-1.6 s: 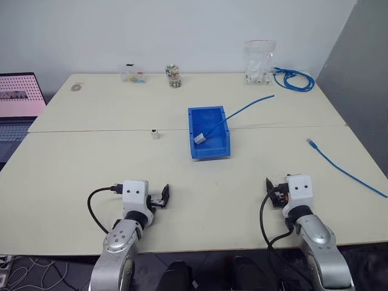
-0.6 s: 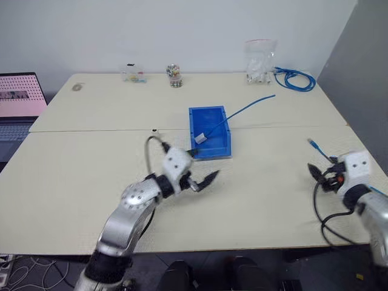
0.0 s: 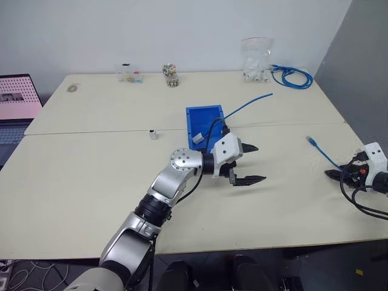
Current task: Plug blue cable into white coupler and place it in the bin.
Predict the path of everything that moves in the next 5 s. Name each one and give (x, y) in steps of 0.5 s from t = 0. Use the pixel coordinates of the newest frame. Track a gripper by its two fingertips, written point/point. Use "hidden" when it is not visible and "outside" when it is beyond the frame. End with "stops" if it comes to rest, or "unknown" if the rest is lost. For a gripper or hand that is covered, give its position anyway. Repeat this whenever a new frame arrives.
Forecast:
short blue ethernet cable: (344, 172) (340, 172) (337, 173) (311, 174) (231, 181) (210, 192) (210, 192) (210, 192) (210, 194) (208, 201) (246, 140)
left gripper: (259, 149)/(267, 178) (256, 149)/(264, 178) (253, 149)/(261, 178) (232, 160)/(241, 189) (161, 204)/(178, 228) (144, 202)/(168, 221) (156, 175)/(169, 197) (173, 178)/(170, 202) (170, 186)/(169, 199) (170, 199)/(169, 205) (206, 173)/(207, 175)
right gripper: (324, 172)/(339, 166) (325, 171)/(335, 167) (325, 171)/(331, 168) (307, 172)/(309, 170) (236, 183)/(237, 181) (217, 194)/(218, 184) (227, 200)/(230, 178) (235, 212)/(242, 187) (238, 215)/(246, 189) (239, 213)/(246, 188) (228, 192)/(235, 180)

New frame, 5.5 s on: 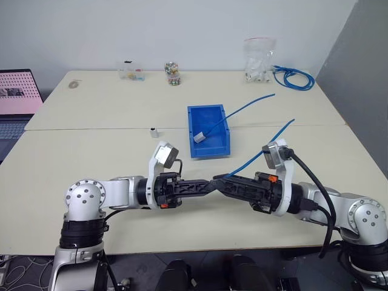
short blue ethernet cable: (258, 155) (256, 157) (255, 157) (260, 149) (268, 138) (273, 132) (276, 133) (278, 134) (269, 137) (255, 144) (241, 152)
small white coupler: (155, 134) (155, 134) (155, 134) (155, 134) (155, 134) (157, 138) (166, 156) (176, 175) (197, 189) (201, 194) (206, 200)
left gripper: (217, 185)/(216, 189) (218, 188)/(218, 191) (218, 191)/(218, 195) (190, 185)/(197, 192) (161, 152)/(176, 155) (147, 136)/(169, 138) (162, 155)/(177, 159) (178, 173)/(184, 181) (202, 187)/(205, 196) (210, 191)/(213, 201) (218, 196)/(221, 207)
right gripper: (210, 182)/(213, 177) (211, 177)/(213, 174) (213, 173)/(214, 171) (218, 162)/(219, 160) (224, 149)/(226, 147) (228, 143)/(229, 141) (229, 146)/(230, 144) (230, 149)/(231, 148) (224, 161)/(225, 159) (218, 180)/(218, 176) (212, 199)/(212, 194)

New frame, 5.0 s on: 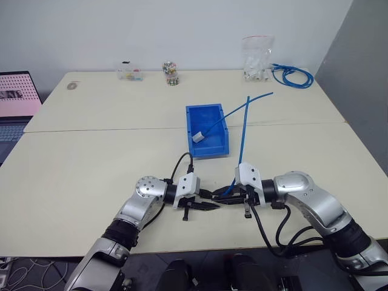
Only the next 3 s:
short blue ethernet cable: (241, 152) (234, 150) (230, 150) (222, 151) (217, 150) (237, 118) (252, 76)
small white coupler: (206, 200) (206, 200) (206, 200) (205, 201) (205, 199) (209, 161) (212, 116)
left gripper: (218, 196)/(221, 207) (218, 197)/(221, 207) (218, 197)/(221, 207) (218, 197)/(220, 208) (218, 194)/(221, 205) (207, 165)/(217, 183) (185, 139)/(205, 160)
right gripper: (212, 199)/(212, 194) (211, 199)/(209, 194) (213, 200)/(210, 195) (210, 200)/(208, 195) (208, 199)/(207, 194) (212, 157)/(212, 153) (213, 101)/(213, 99)

